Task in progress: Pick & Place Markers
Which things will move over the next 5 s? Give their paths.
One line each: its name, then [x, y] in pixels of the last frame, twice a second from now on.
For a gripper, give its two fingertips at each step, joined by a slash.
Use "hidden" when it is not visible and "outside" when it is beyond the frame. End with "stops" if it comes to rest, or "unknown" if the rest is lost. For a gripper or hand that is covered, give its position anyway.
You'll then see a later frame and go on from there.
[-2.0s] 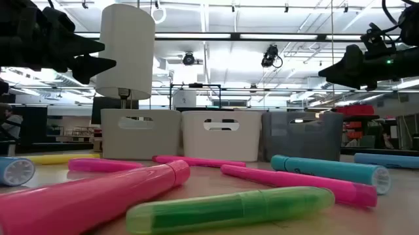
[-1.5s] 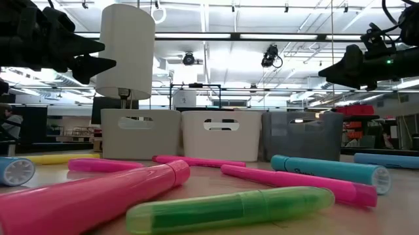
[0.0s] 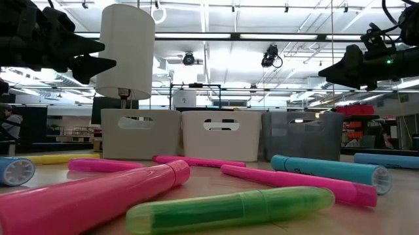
robot's right gripper: [317, 74]/[325, 80] [317, 75]/[325, 80] [318, 74]/[325, 80] [318, 74]/[325, 80] [319, 56]/[328, 67] [312, 12]/[319, 27] outside outside outside outside outside

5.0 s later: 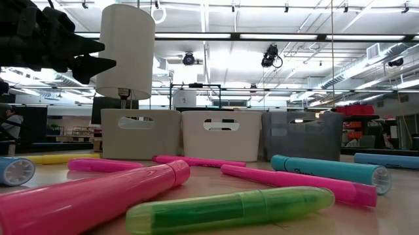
robot's right gripper: outside outside outside outside outside outside/[407, 18] [388, 47]/[402, 60] [391, 81]/[404, 90] [399, 117]/[412, 116] [398, 147]/[414, 143] [395, 167]/[414, 163]

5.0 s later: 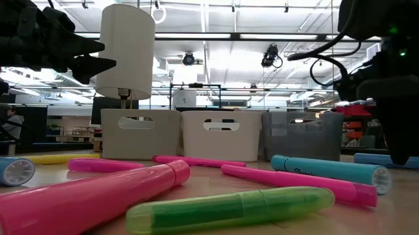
blue marker: [395, 161] [395, 161] [395, 162] [392, 158] [389, 126] [392, 89] [390, 45] [379, 10] [349, 22] [315, 45] [301, 60]
robot's right gripper: [396, 166]/[414, 162] [400, 170]/[415, 168] [410, 176]/outside [410, 169]/[413, 169] [404, 132]/[408, 133] [411, 92]/[414, 94] [409, 41]/[411, 44] [394, 6]/[397, 10] [343, 29]/[348, 31] [308, 52]/[314, 53] [296, 65]/[301, 66]

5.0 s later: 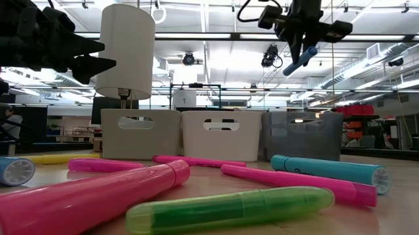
blue marker: [300, 61] [289, 80] [285, 100] [275, 120] [274, 137] [274, 146] [274, 151] [274, 154] stops
robot's right gripper: [295, 65]/[301, 66] [285, 84]/[290, 84] [280, 104]/[286, 104] [270, 125]/[276, 125] [271, 144]/[276, 144] [269, 148]/[280, 148] [263, 149]/[285, 148] [266, 137]/[287, 137] [267, 112]/[288, 114] [277, 85]/[298, 87] [279, 62]/[298, 65]

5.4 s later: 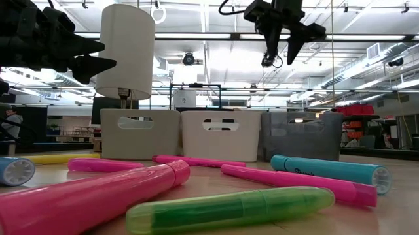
teal Sharpie marker: [331, 172] [331, 172] [331, 172] [331, 172] [331, 172] [331, 172] [331, 172] [331, 172] [331, 172] [329, 172] [320, 171]
robot's right gripper: [271, 59]/[288, 65] [277, 47]/[298, 53] [301, 24]/[325, 33] [339, 8]/[368, 16] outside/[332, 5] [299, 10]/[336, 20] [301, 43]/[339, 51] [291, 104]/[329, 106] [292, 157]/[330, 154] [291, 184]/[328, 181] [305, 183]/[319, 182]

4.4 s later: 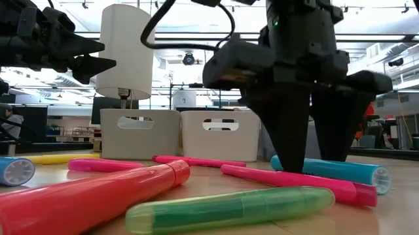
teal Sharpie marker: [331, 172] [322, 171] [320, 171] [320, 171] [320, 170] [326, 105] [323, 37] [309, 0] hidden [280, 21] [285, 54]
robot's right gripper: [292, 182]/[329, 178] [301, 183]/[321, 182] [303, 182]/[315, 181] [303, 182]/[314, 181] [304, 182]/[314, 182] [307, 114]/[317, 116] [319, 42]/[328, 46] outside outside [272, 32]/[279, 34] [284, 63]/[290, 64]

